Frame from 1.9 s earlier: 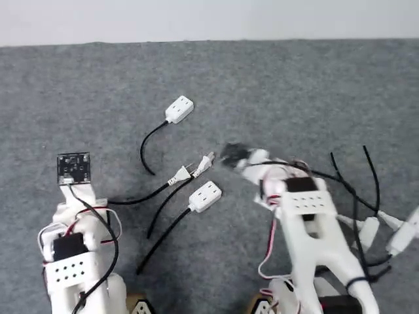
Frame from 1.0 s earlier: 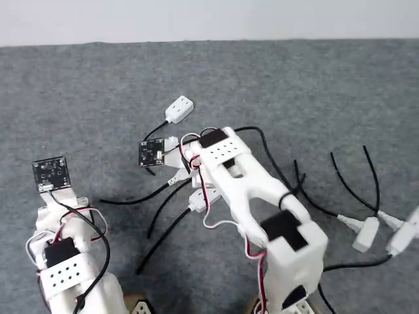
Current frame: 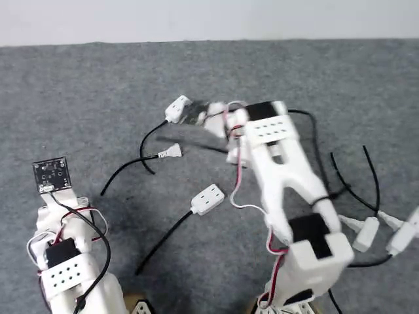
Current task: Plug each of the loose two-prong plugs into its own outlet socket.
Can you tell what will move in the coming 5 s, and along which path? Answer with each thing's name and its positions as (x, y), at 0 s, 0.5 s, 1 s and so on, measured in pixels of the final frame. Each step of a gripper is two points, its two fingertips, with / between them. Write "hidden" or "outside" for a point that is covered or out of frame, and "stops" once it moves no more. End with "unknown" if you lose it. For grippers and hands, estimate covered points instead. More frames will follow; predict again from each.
white plug with short black cord: (247, 158) (269, 166) (288, 172) (292, 171) (292, 171) (292, 171) (292, 171) (292, 171) (292, 171) (291, 172) (288, 175)
white socket with straight black cord: (207, 200) (207, 200) (207, 200) (207, 200) (207, 200) (207, 200) (208, 195) (209, 187) stops
left gripper: (80, 215)/(88, 213) (84, 215)/(92, 214) (100, 213)/(113, 213) (158, 200)/(188, 210) (187, 187)/(212, 207) (198, 190)/(214, 208) (199, 189)/(214, 200) (200, 186)/(219, 187) (200, 186)/(235, 192) (194, 194)/(254, 210) (178, 199)/(235, 215)
right gripper: (240, 160)/(243, 153) (263, 164)/(269, 160) (283, 167)/(291, 166) (288, 166)/(295, 166) (288, 166)/(295, 166) (288, 166)/(295, 166) (288, 166)/(295, 166) (288, 166)/(295, 166) (288, 166)/(295, 166) (287, 167)/(294, 166) (283, 170)/(291, 168)

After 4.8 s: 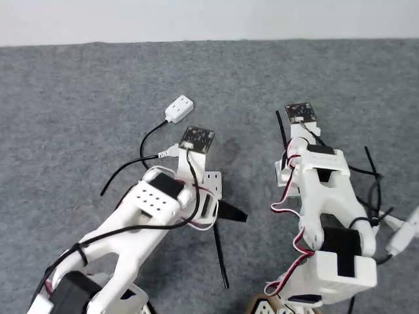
white plug with short black cord: (290, 174) (284, 177) (278, 181) (267, 190) (227, 211) (227, 211) (236, 222) (245, 234) (244, 231) stops
left gripper: (183, 200)/(247, 218) (172, 198)/(217, 211) (161, 196)/(186, 204) (148, 193)/(157, 196) (161, 195)/(168, 198) (173, 216)/(179, 220) (158, 212)/(165, 215) (143, 207)/(151, 210) stops
right gripper: (286, 169)/(293, 167) (280, 171)/(287, 170) (273, 174)/(280, 172) (261, 183)/(268, 180) (217, 206)/(223, 201) (218, 207)/(224, 201) (231, 210)/(238, 206) (245, 213)/(252, 211) (240, 216)/(249, 213) (235, 218)/(248, 213) (231, 218)/(246, 213)

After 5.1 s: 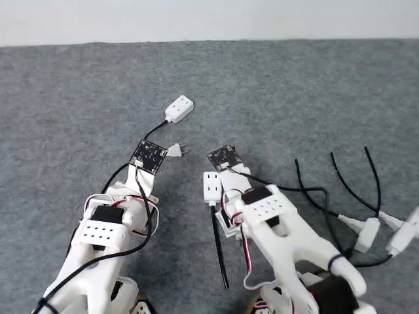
white plug with short black cord: (243, 230) (243, 230) (227, 221) (210, 212) (194, 203) (198, 198) (214, 186) stops
left gripper: (143, 207)/(151, 210) (145, 207)/(152, 210) (148, 207)/(155, 210) (152, 207)/(158, 211) (155, 207)/(162, 211) (155, 212)/(161, 217) (150, 208)/(157, 212) stops
right gripper: (230, 218)/(245, 213) (233, 211)/(240, 209) (218, 207)/(225, 204) (203, 203)/(209, 199) (187, 200)/(193, 194) (194, 196)/(200, 192) (211, 183)/(218, 181) stops

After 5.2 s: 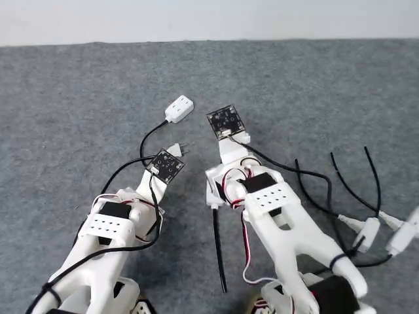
white plug with short black cord: (216, 185) (215, 185) (212, 179) hidden hidden hidden hidden (352, 208) stops
white socket with straight black cord: (215, 191) (213, 192) (211, 190) hidden hidden (354, 198) stops
white socket with curved black cord: (179, 110) (179, 110) (179, 110) (179, 110) (179, 110) (179, 110) (179, 110) (179, 110) (178, 108) (177, 103) (177, 96)
left gripper: (150, 208)/(157, 212) (150, 208)/(157, 212) (142, 206)/(149, 209) (142, 206)/(149, 209) (142, 205)/(149, 208) (129, 192)/(150, 197) (118, 156)/(150, 162) (125, 121)/(157, 131) (146, 108)/(168, 122) (159, 102)/(171, 117) (164, 97)/(175, 111)
right gripper: (212, 185)/(221, 183) (206, 190)/(224, 185) (201, 191)/(220, 186) (244, 188)/(261, 187) (320, 190)/(337, 195) (343, 184)/(365, 191) (310, 180)/(329, 184) (282, 181)/(294, 181) stops

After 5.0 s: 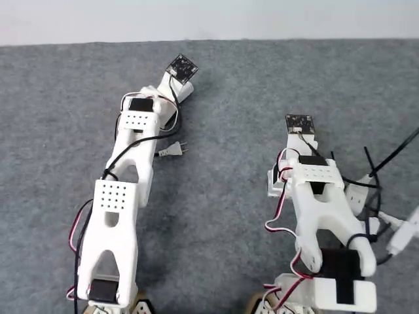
white plug with curved black cord: (171, 150) (172, 154) (180, 172) stops
white socket with curved black cord: (177, 96) (155, 110) (127, 111) (157, 171) (155, 171) (155, 171) (155, 171) (150, 170) (140, 177) (125, 185) (108, 192)
left gripper: (164, 97)/(175, 111) (144, 105)/(158, 116) (118, 105)/(137, 107) (148, 170)/(167, 173) (154, 201)/(188, 213) (138, 191)/(175, 199) (135, 175)/(167, 180) (139, 169)/(161, 173) (131, 175)/(150, 178) (116, 185)/(135, 186) (99, 193)/(118, 192)
right gripper: (280, 183)/(291, 183) (278, 183)/(290, 183) (278, 183)/(290, 183) (278, 183)/(290, 183) (278, 183)/(290, 183) (278, 183)/(290, 183) (278, 183)/(290, 183) (278, 183)/(290, 183) (268, 185)/(280, 183) (235, 190)/(243, 182) (191, 198)/(191, 181)

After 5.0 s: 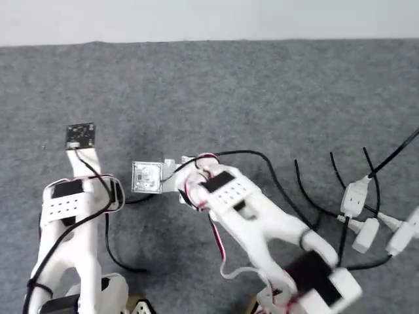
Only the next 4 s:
white plug with curved black cord: (180, 172) (180, 172) (180, 172) (181, 173) (191, 173) (228, 179) (262, 188) (264, 184) (254, 187)
white socket with curved black cord: (108, 192) (105, 191) (105, 190) (105, 190) (121, 190) (165, 189) (195, 189) stops
left gripper: (99, 193)/(118, 192) (96, 191)/(115, 190) (96, 191)/(115, 190) (96, 191)/(115, 190) (112, 190)/(131, 190) (156, 188)/(175, 190) (184, 187)/(208, 191) (183, 185)/(219, 192) (153, 195)/(174, 202)
right gripper: (191, 198)/(191, 181) (182, 188)/(182, 170) (178, 182)/(176, 166) (177, 180)/(174, 169) (185, 176)/(185, 170) (220, 178)/(225, 173) (254, 184)/(262, 181) (257, 181)/(264, 177) (247, 183)/(255, 179)

